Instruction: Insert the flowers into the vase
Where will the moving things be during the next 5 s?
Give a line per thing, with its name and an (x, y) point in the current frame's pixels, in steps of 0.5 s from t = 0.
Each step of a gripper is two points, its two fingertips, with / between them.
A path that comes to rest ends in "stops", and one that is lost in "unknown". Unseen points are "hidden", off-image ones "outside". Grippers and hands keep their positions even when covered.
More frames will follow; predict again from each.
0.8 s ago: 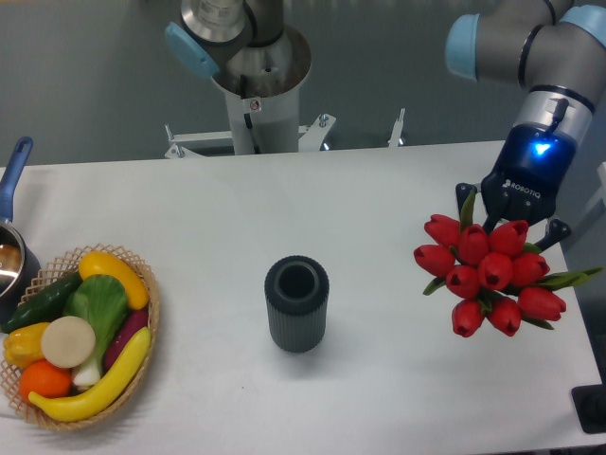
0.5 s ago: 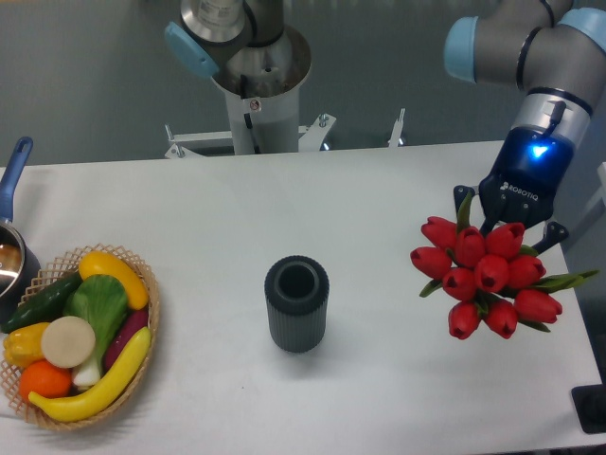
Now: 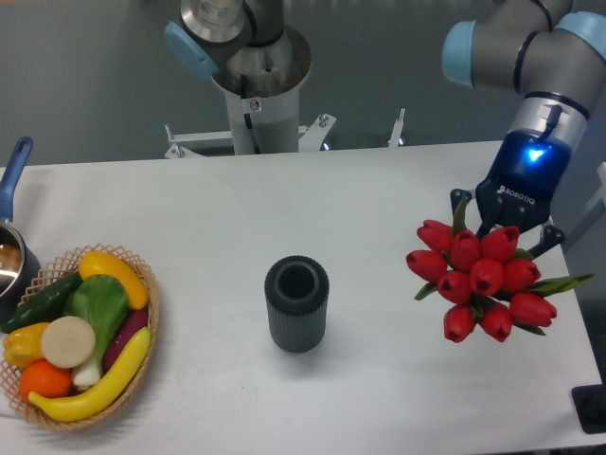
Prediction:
red tulip bouquet: (483, 279) (433, 250) (382, 221) (305, 182) (272, 193) (278, 210) (285, 226) (294, 240) (294, 250) (287, 250) (298, 263)
gripper: (479, 290)/(459, 281) (455, 307)/(435, 296) (393, 268)/(373, 254) (307, 226)/(290, 211) (275, 235)/(260, 220) (281, 245)/(266, 230) (289, 261)/(274, 245) (301, 275)/(286, 260) (299, 282)/(284, 267) (295, 282)/(279, 266) (315, 291)/(278, 256)

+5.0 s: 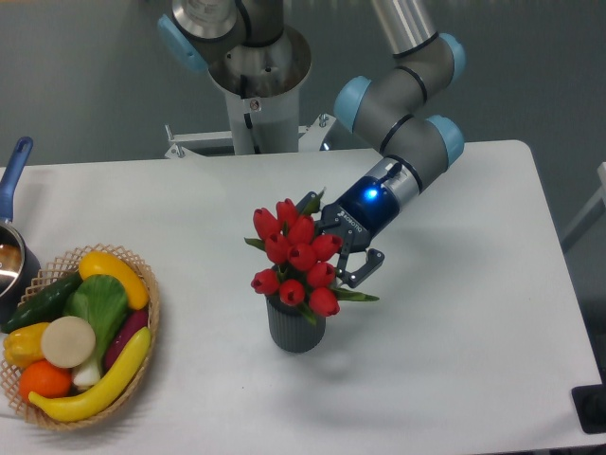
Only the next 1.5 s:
red tulip bouquet: (298, 263) (302, 258) (289, 256) (291, 251)
gripper: (315, 291)/(278, 256) (334, 293)/(290, 254) (342, 291)/(297, 254) (443, 260)/(388, 235)

